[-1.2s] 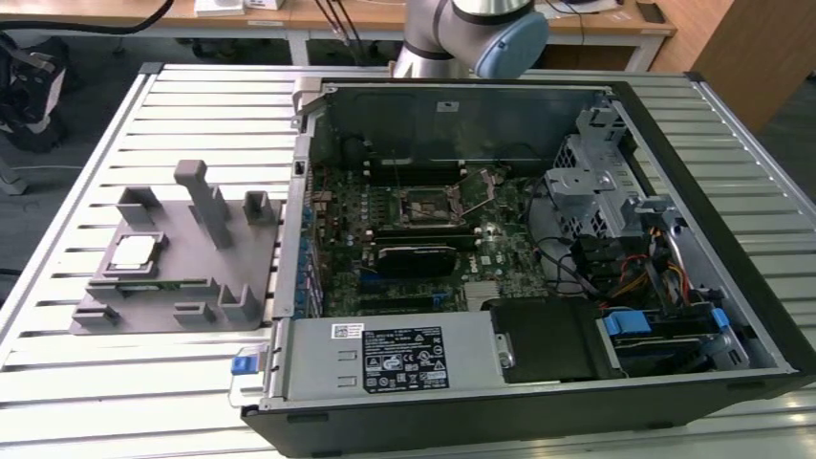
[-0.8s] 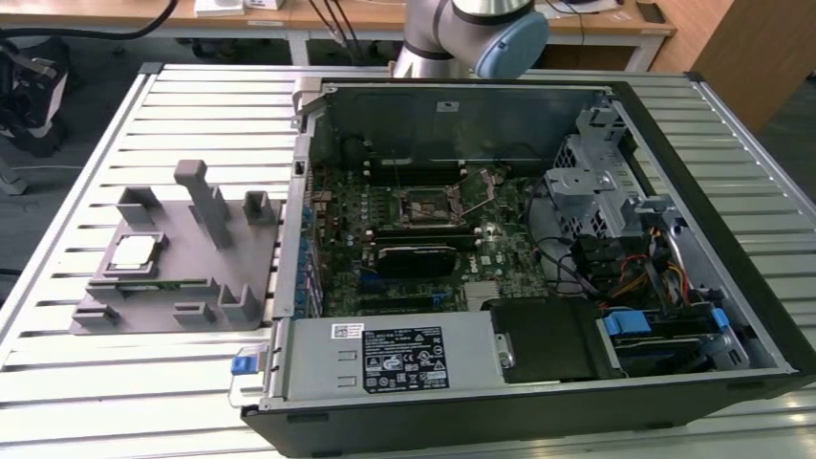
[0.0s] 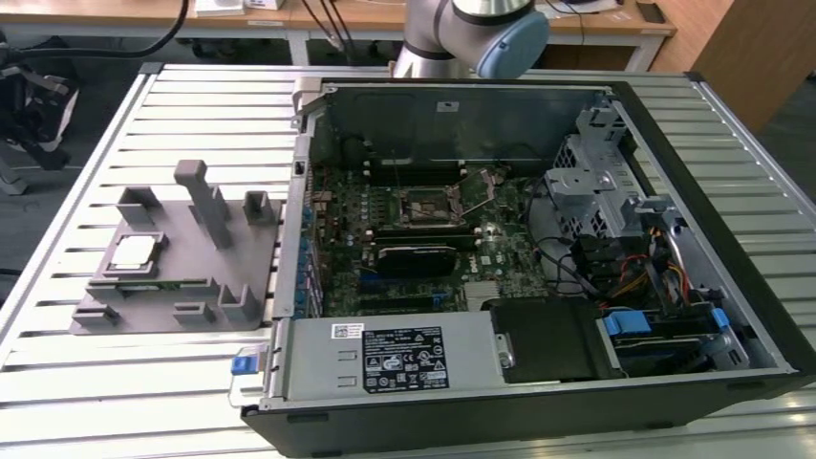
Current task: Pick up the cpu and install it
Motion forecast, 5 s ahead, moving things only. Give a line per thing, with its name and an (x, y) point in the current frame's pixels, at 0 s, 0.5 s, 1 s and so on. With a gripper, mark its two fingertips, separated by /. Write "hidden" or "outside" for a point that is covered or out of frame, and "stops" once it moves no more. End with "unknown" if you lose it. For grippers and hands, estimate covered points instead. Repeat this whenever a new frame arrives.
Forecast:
gripper: (66, 170)/(65, 170) (80, 175)/(60, 175) (90, 181)/(51, 180) (99, 185)/(45, 185) (104, 188)/(44, 189) (106, 191)/(46, 191) (108, 193)/(48, 194) (109, 196)/(50, 196) (112, 199)/(53, 199) (114, 202)/(55, 203) (117, 206)/(60, 206)

